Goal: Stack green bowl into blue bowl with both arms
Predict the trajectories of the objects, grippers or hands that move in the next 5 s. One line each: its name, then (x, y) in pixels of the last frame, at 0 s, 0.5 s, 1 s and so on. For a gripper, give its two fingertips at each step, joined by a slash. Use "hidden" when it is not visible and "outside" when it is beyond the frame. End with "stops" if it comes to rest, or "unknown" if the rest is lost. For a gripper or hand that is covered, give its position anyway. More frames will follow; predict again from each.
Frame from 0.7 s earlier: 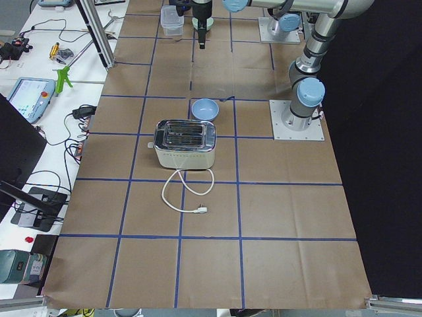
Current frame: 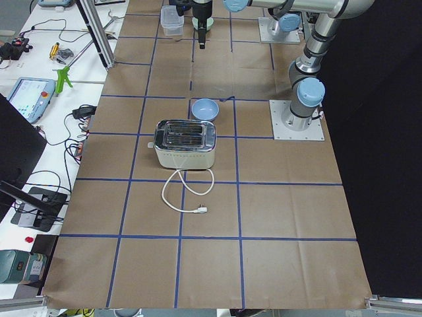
blue bowl: (205, 110) (205, 110) (205, 110) (205, 110) (205, 110) (205, 110) (201, 101) (193, 83) (190, 67) (191, 62) (193, 60)
right gripper: (202, 49)/(202, 46) (202, 62)/(202, 58) (203, 74)/(202, 70) (203, 86)/(203, 81) (204, 93)/(204, 88) (205, 100)/(205, 95) (202, 94)/(202, 90) (195, 75)/(195, 72) (194, 60)/(194, 58) (195, 56)/(195, 54) (197, 56)/(197, 53)
left gripper: outside outside outside outside outside outside (209, 20)/(210, 18) (208, 21)/(210, 19) (208, 21)/(210, 19) (207, 16)/(208, 14) (204, 10)/(206, 8)

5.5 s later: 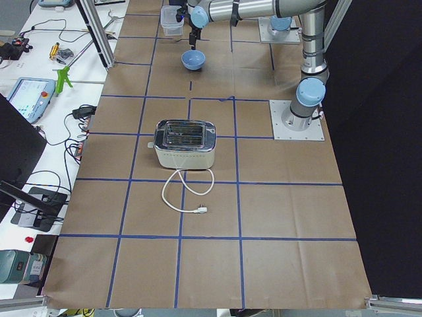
green bowl: hidden hidden (191, 20) (189, 33) (189, 46) (192, 53) (193, 57) stops
right gripper: (193, 50)/(193, 46) (198, 49)/(198, 45) (203, 48)/(203, 45) stops
left gripper: (200, 6)/(202, 4) (198, 10)/(199, 8) (195, 14)/(196, 12) (193, 27)/(194, 25) (191, 40)/(193, 37) (192, 46)/(194, 43) (193, 49)/(194, 46) outside outside outside outside

